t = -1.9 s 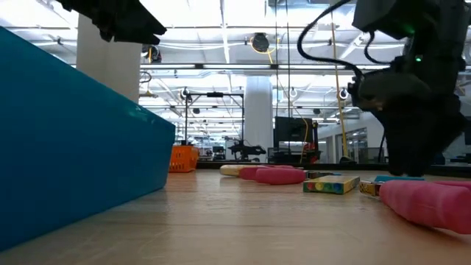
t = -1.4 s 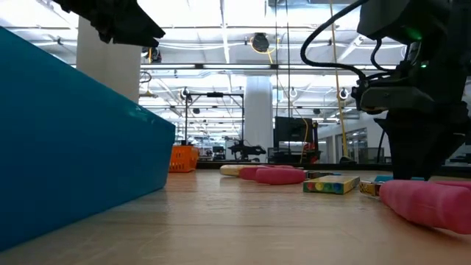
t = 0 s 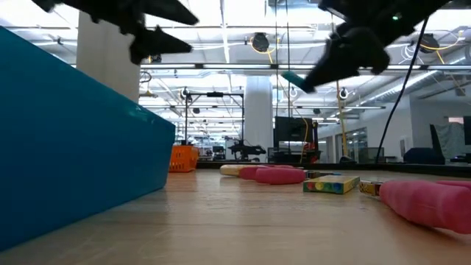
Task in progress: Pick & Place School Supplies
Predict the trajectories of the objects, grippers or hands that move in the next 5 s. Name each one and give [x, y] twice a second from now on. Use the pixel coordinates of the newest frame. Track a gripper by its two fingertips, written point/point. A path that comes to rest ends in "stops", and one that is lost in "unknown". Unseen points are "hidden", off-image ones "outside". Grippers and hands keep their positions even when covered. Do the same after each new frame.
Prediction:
teal eraser: [298, 82] [272, 47] [271, 49] [266, 46] [245, 29] [172, 63] hidden hidden hidden hidden hidden
teal eraser: [327, 175] [327, 175] [327, 175] [327, 175] [327, 175] [327, 175] [327, 175] [325, 175] [323, 175] [320, 172] [314, 164]
robot's left gripper: [194, 47]/[199, 23] [238, 64]/[248, 37] [267, 54]/[278, 26] [270, 55]/[274, 45] [254, 29]/[255, 27] [169, 59]/[170, 58] [120, 108]/[121, 108] [111, 122]/[121, 120] [160, 95]/[172, 84] [175, 86]/[185, 76] [175, 86]/[185, 77]
robot's right gripper: [305, 84]/[305, 83] [280, 50]/[280, 49] [278, 54]/[279, 53] [278, 55]/[279, 53] [287, 48]/[290, 49] [316, 38]/[315, 47] [318, 41]/[317, 50] [322, 59]/[321, 67] [320, 145]/[325, 145] [326, 178]/[330, 176] [331, 182]/[332, 181]

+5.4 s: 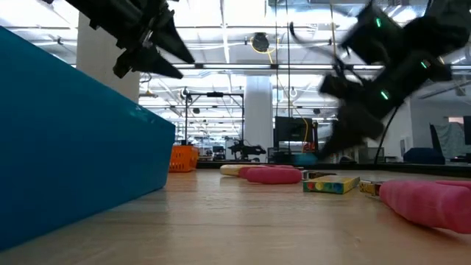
teal eraser: [309, 158] [293, 97] [285, 71] [284, 67] [283, 63] [282, 63] [269, 49] hidden hidden hidden hidden
robot's left gripper: [184, 77]/[194, 65] [221, 57]/[229, 39] [251, 77]/[263, 46] [276, 64]/[288, 32] [277, 67]/[288, 38] [279, 62]/[283, 52] [278, 44]/[278, 43] [202, 28]/[202, 27] [125, 82]/[126, 82] [106, 120]/[111, 118] [109, 126]/[131, 116]
robot's right gripper: [316, 157]/[316, 156] [292, 85]/[293, 85] [292, 63]/[293, 62] [291, 66]/[292, 65] [290, 64]/[291, 63] [290, 64]/[291, 63] [291, 60]/[294, 60] [313, 36]/[315, 43] [310, 45]/[312, 51] [311, 44]/[312, 51] [340, 130]/[323, 133]

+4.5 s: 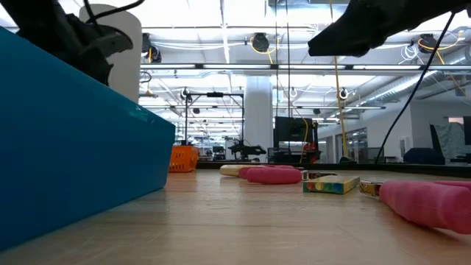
yellow crayon box: [332, 184] [332, 184] [332, 184] [332, 184] [326, 184] [326, 183] [298, 98] [287, 68] [286, 65] stops
robot's left gripper: [106, 120]/[111, 118] [109, 126]/[131, 116] [140, 107]/[162, 84] [145, 105]/[167, 81] [146, 105]/[167, 81] [147, 104]/[168, 80] [189, 83]/[209, 51] [251, 70]/[267, 32] [270, 73]/[289, 38] [272, 70]/[291, 34] [274, 67]/[288, 40]
robot's right gripper: [311, 44]/[312, 51] [340, 130]/[323, 133] [351, 165]/[325, 161] [355, 175]/[321, 168] [366, 195]/[335, 190] [352, 182]/[331, 179] [303, 94]/[298, 86] [292, 71]/[291, 62] stops

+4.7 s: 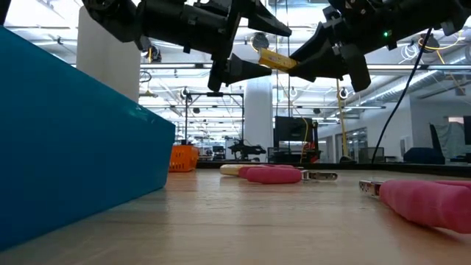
yellow crayon box: [285, 64] [285, 64] [285, 63] [285, 63] [285, 62] [251, 64] [190, 82] [166, 102] hidden hidden hidden
robot's left gripper: [272, 71]/[291, 36] [276, 64]/[286, 44] [277, 61]/[283, 51] [278, 59]/[280, 56] [278, 58]/[280, 56] [256, 54]/[257, 53] [179, 79]/[180, 79] [166, 111]/[167, 111] [168, 131]/[170, 132] [163, 130]/[174, 137] [169, 100]/[187, 103]
robot's right gripper: [291, 70]/[291, 60] [291, 70]/[291, 60] [291, 69]/[291, 60] [291, 69]/[291, 60] [293, 70]/[296, 63] [320, 31]/[324, 34] [327, 24]/[329, 29] [326, 24]/[327, 31] [326, 28]/[327, 33] [326, 28]/[327, 34] [301, 77]/[303, 81]

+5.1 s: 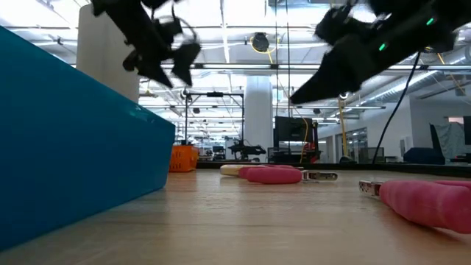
yellow and green correction tape: [242, 170] [240, 170] [238, 170] [238, 170] [238, 170] [238, 170] [238, 163] [242, 145] [252, 110] [263, 75] [264, 57]
robot's left gripper: [174, 89]/[192, 88] [192, 66]/[209, 57] [195, 64]/[212, 54] [195, 64]/[212, 55] [195, 64]/[212, 54] [195, 64]/[212, 53] [195, 64]/[212, 54] [196, 65]/[213, 54] [221, 64]/[235, 44] [251, 77]/[265, 51] [261, 68]/[268, 51]
robot's right gripper: [292, 95]/[294, 98] [270, 149]/[271, 150] [264, 170]/[264, 167] [255, 159]/[261, 161] [248, 154]/[258, 153] [248, 172]/[257, 170] [250, 174]/[256, 172] [257, 136]/[259, 136] [280, 78]/[279, 76] [284, 67]/[283, 63] [284, 68]/[284, 64]

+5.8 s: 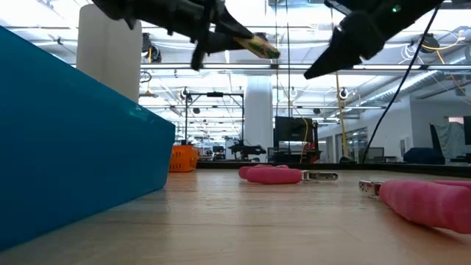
yellow and green correction tape: [255, 45] [197, 92] [169, 111] hidden hidden hidden hidden hidden hidden hidden hidden
pink-handled hole punch: [271, 170] [271, 170] [271, 170] [271, 170] [271, 170] [271, 170] [273, 155] [277, 117] [282, 78] [287, 68] [290, 66]
robot's left gripper: [251, 44]/[253, 39] [196, 87]/[200, 86] [168, 106]/[173, 107] [166, 118]/[176, 120] [174, 120]/[185, 120] [189, 113]/[201, 112] [192, 112]/[204, 110] [193, 112]/[204, 110] [212, 97]/[223, 92] [264, 71]/[273, 58] [280, 62]/[289, 46]
robot's right gripper: [306, 73]/[308, 73] [314, 78]/[316, 84] [315, 79]/[314, 90] [315, 79]/[314, 89] [310, 94]/[313, 102] [282, 144]/[293, 148] [285, 177]/[296, 177] [290, 170]/[291, 170] [294, 87]/[296, 86] [298, 65]/[300, 65] [297, 70]/[298, 69]

